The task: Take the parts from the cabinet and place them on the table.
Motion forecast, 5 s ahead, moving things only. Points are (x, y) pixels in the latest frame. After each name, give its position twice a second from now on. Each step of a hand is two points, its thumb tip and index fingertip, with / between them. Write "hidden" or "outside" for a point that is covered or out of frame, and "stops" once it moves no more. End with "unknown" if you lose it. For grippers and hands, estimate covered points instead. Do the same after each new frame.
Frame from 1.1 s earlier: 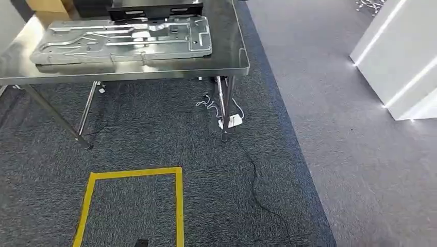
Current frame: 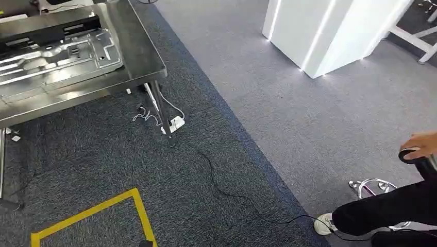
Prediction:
human hand on the left: (404, 158)/(400, 149) (363, 138)/(359, 131) (322, 118)/(318, 113) (283, 104)/(279, 99) (249, 96)/(243, 92) (225, 90)/(218, 86) (216, 84)/(209, 80) (210, 70)/(203, 66) (215, 57)/(208, 53) (214, 45)/(207, 41) (216, 38)/(210, 34)
human hand on the right: outside outside outside outside outside (348, 93)/(353, 88) (332, 83)/(336, 78) (322, 67)/(326, 63) (321, 54)/(325, 50) (315, 41)/(319, 37) (314, 34)/(317, 30)

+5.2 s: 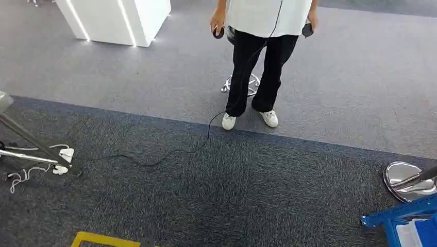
human hand on the left: (217, 35)/(212, 32) (191, 35)/(185, 32) (160, 34)/(154, 32) (113, 48)/(106, 46) (65, 61)/(57, 59) (18, 74)/(9, 73) outside outside outside outside outside
human hand on the right: (313, 31)/(316, 28) (283, 26)/(285, 23) (250, 19)/(253, 16) (207, 23)/(209, 19) (164, 26)/(165, 22) (122, 29)/(121, 25) (75, 41)/(73, 36) outside outside outside outside

